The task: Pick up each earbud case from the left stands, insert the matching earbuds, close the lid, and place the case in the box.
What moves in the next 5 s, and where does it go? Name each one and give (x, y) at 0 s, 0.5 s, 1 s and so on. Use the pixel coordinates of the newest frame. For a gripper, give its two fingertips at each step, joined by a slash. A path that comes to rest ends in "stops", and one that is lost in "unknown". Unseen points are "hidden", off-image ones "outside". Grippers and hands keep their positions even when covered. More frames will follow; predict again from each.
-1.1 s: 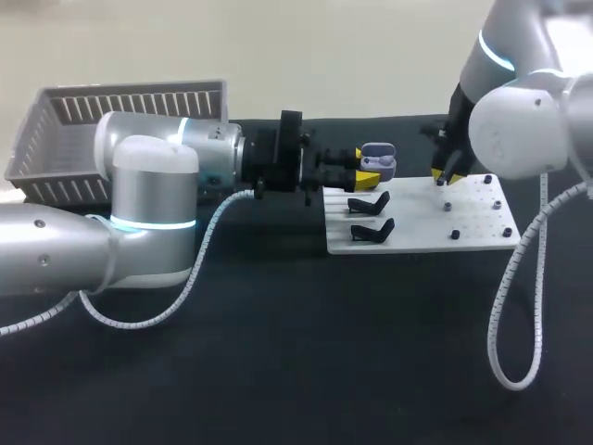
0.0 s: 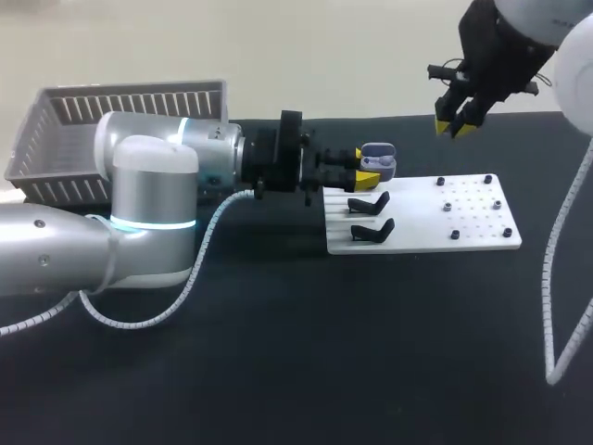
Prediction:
purple earbud: (447, 133) (434, 132) (411, 127) (383, 146) (379, 151) (376, 155) (373, 159) stops
robot's right gripper: (441, 133)/(451, 135) (443, 135)/(454, 136) (408, 127)/(418, 126) (378, 145)/(388, 143) (366, 157)/(376, 154) (367, 157)/(376, 154) (368, 158)/(377, 155) (369, 159)/(379, 156) (369, 160)/(378, 157) (367, 163)/(376, 160) (355, 157)/(384, 147)

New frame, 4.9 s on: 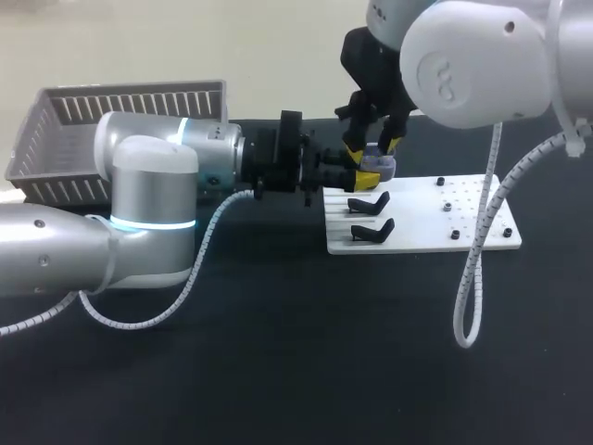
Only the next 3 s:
purple earbud case: (378, 163) (378, 163) (378, 163) (378, 164) (378, 167) (370, 161) (338, 136)
robot's left gripper: (377, 164)/(377, 177) (377, 164)/(377, 177) (377, 164)/(377, 177) (377, 164)/(377, 177) (377, 164)/(377, 177) (375, 162)/(376, 175) (322, 131)/(326, 145)
robot's right gripper: (359, 161)/(381, 153) (361, 124)/(419, 114) (380, 125)/(440, 119) (379, 143)/(438, 136) (378, 139)/(437, 132) (357, 106)/(418, 90) (366, 112)/(425, 97)

